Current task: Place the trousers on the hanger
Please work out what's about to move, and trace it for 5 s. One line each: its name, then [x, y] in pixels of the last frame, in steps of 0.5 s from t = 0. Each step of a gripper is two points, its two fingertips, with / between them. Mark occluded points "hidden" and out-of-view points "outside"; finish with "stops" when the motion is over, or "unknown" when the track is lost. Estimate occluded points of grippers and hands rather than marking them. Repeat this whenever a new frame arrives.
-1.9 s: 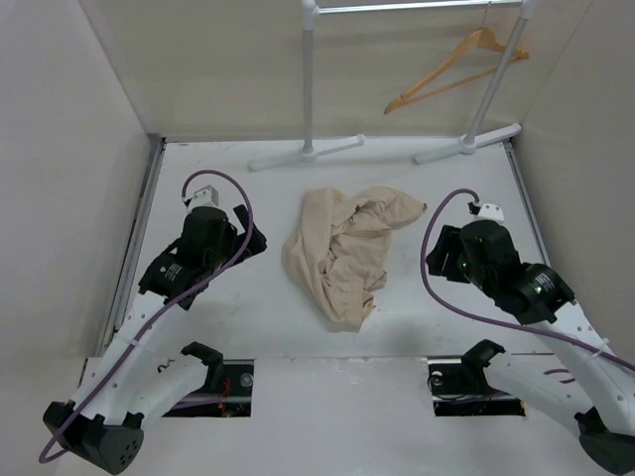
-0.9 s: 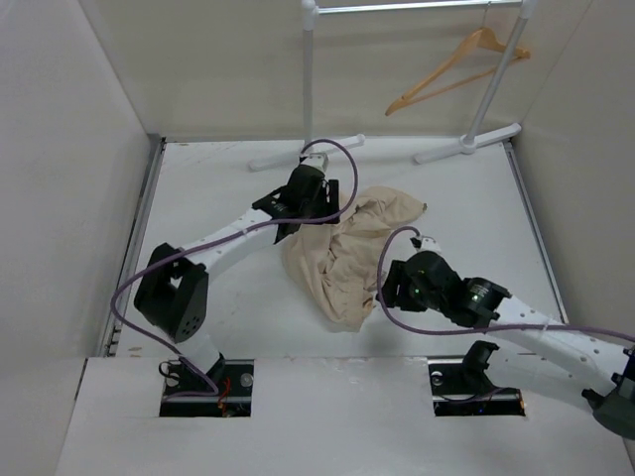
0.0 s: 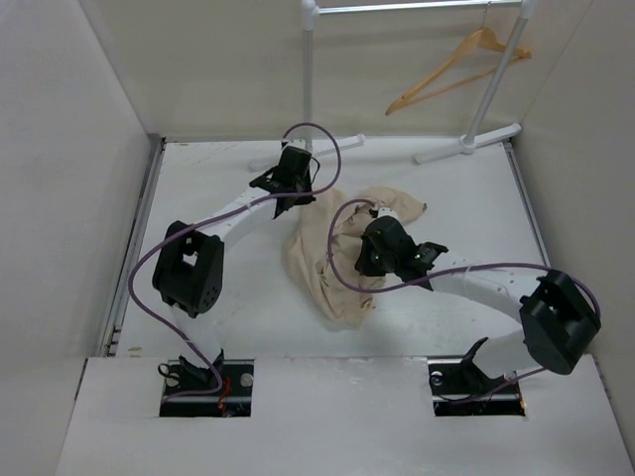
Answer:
beige trousers: [345, 248] [349, 254] [352, 259] [315, 188] [300, 217] [333, 245] [342, 253] [342, 253] [342, 252] [328, 226] [332, 232]
robot's left gripper: [305, 194]/[308, 194] [308, 183]/[332, 181] [326, 207]/[331, 207] [220, 126]/[223, 125] [130, 91]/[134, 88] [285, 160]/[299, 159] [235, 202]/[274, 196] [192, 302]/[214, 280] [213, 306]/[219, 296] [211, 264]/[213, 262] [168, 105]/[176, 96]
robot's right gripper: [357, 265]/[357, 265] [383, 274]/[383, 274] [408, 324]/[408, 324] [412, 245]/[412, 245] [505, 158]/[505, 158] [453, 215]/[453, 215] [447, 236]/[453, 240] [405, 293]/[414, 296] [401, 291]/[411, 295] [394, 287]/[404, 290] [399, 277]/[410, 280]

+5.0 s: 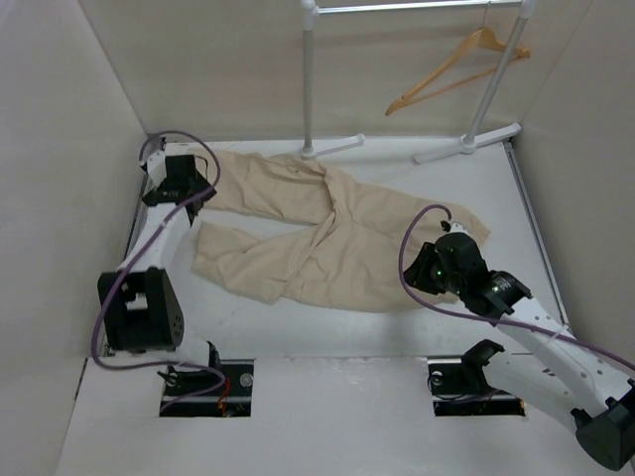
beige trousers: [332, 232] [330, 231] [322, 229] [319, 229] [318, 230] stops
robot's left gripper: [174, 215]/[200, 193] [209, 238]/[219, 229] [137, 201]/[143, 194] [168, 232]/[187, 215] [187, 308]/[201, 283] [188, 274]/[189, 271] [170, 267]/[176, 252] [193, 271]/[195, 265] [162, 235]/[163, 232] [198, 290]/[208, 272] [207, 274]/[208, 272]
robot's right gripper: [402, 275]/[407, 277] [393, 285]/[405, 288] [398, 288]/[417, 295] [422, 284]/[434, 292] [423, 299]/[437, 310] [430, 292]/[430, 292] [431, 286]/[431, 286] stops

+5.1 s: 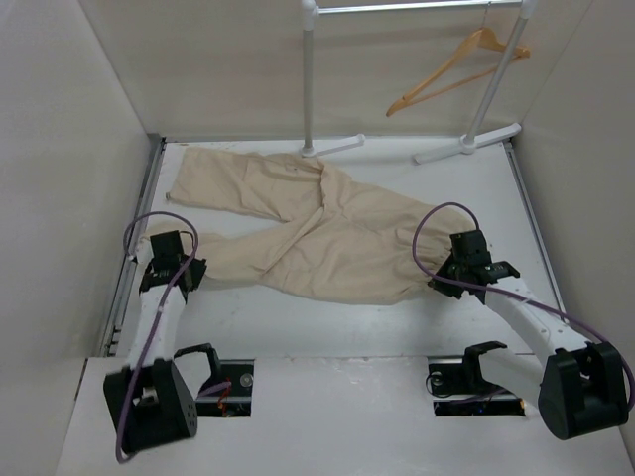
beige trousers: [314, 230] [295, 234] [303, 236] [303, 237] [302, 237] [300, 235] [300, 234] [300, 235] [300, 236] [300, 247] [295, 251]
robot's left gripper: [200, 271]/[201, 269] [165, 203]/[169, 199] [182, 231]/[201, 216] [225, 274]/[252, 266] [218, 266]/[221, 264] [150, 202]/[153, 200] [162, 251]/[178, 236] [155, 309]/[165, 284] [132, 271]/[133, 268] [106, 275]/[109, 264] [261, 218]/[281, 209]
robot's right gripper: [431, 284]/[431, 284] [433, 280]/[433, 280] [452, 266]/[452, 266] [447, 273]/[447, 273] [449, 273]/[449, 273] [453, 276]/[453, 276] [455, 275]/[455, 275] [451, 275]/[451, 275] [463, 274]/[463, 274] [452, 284]/[452, 284] [454, 266]/[471, 282]

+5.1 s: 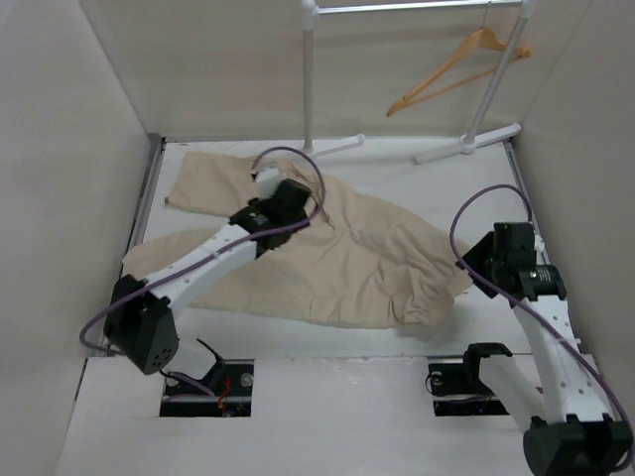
beige trousers: [294, 252] [294, 252] [296, 251] [299, 244] [296, 245] [296, 245] [296, 245] [300, 238] [301, 239] [298, 252] [298, 249]
robot's left gripper: [274, 223]/[295, 216] [269, 277]/[288, 271] [240, 299]/[254, 289] [239, 308]/[260, 292] [208, 191]/[215, 182] [189, 163]/[200, 149] [188, 166]/[192, 162] [191, 117]/[193, 114] [133, 151]/[134, 147] [161, 183]/[162, 180] [165, 160]/[166, 157]
robot's right gripper: [459, 264]/[474, 280] [479, 270]/[489, 285] [488, 247]/[488, 247] [504, 196]/[513, 214] [441, 266]/[441, 267] [443, 280]/[449, 286] [442, 267]/[449, 275] [439, 263]/[448, 272] [437, 258]/[446, 269] [454, 245]/[464, 260] [476, 189]/[487, 205]

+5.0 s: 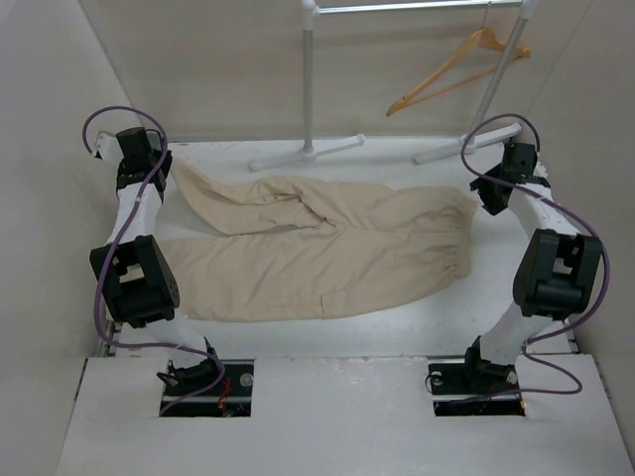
beige trousers: [298, 249] [298, 249] [296, 242] [293, 240] [296, 249] [296, 248] [296, 247] [297, 235] [297, 243] [298, 241] [300, 238]
robot's left gripper: [165, 159]/[166, 157] [167, 160]/[168, 157] [166, 100]/[167, 97] [144, 183]/[145, 180] [146, 179]/[146, 177] [148, 172]/[148, 170] [152, 168]/[153, 166] [129, 73]/[130, 70] [149, 191]/[149, 189] [135, 98]/[135, 93] [151, 211]/[153, 188]
robot's right gripper: [474, 191]/[484, 205] [473, 206]/[476, 210] [494, 199]/[494, 199] [484, 208]/[488, 220] [459, 200]/[465, 208] [464, 191]/[472, 199] [467, 201]/[467, 201] [516, 218]/[516, 218] [513, 225]/[513, 225] [511, 217]/[511, 217] [498, 195]/[498, 195]

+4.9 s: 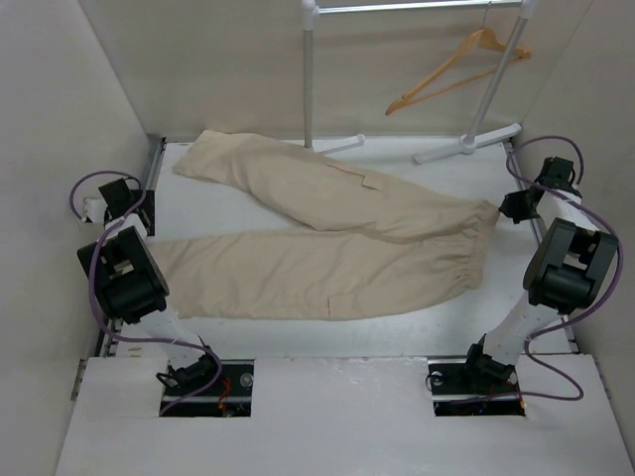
beige trousers: [301, 239] [300, 236] [300, 236] [301, 236] [301, 239] [301, 240] [301, 240] [309, 242] [319, 244] stops
robot's left gripper: [151, 219]/[151, 197] [180, 170]/[190, 150] [180, 189]/[189, 174] [180, 177]/[181, 175] [145, 191]/[146, 186] [161, 198]/[168, 177] [245, 222]/[250, 216] [218, 258]/[227, 247] [210, 285]/[212, 283] [171, 330]/[179, 301] [169, 341]/[168, 315]
robot's right gripper: [502, 210]/[502, 210] [496, 196]/[496, 196] [494, 196]/[494, 196] [496, 201]/[496, 201] [503, 203]/[503, 203] [504, 204]/[509, 213] [476, 277]/[483, 291] [472, 268]/[475, 275] [503, 265]/[503, 265] [485, 260]/[485, 260] [476, 254]/[476, 254]

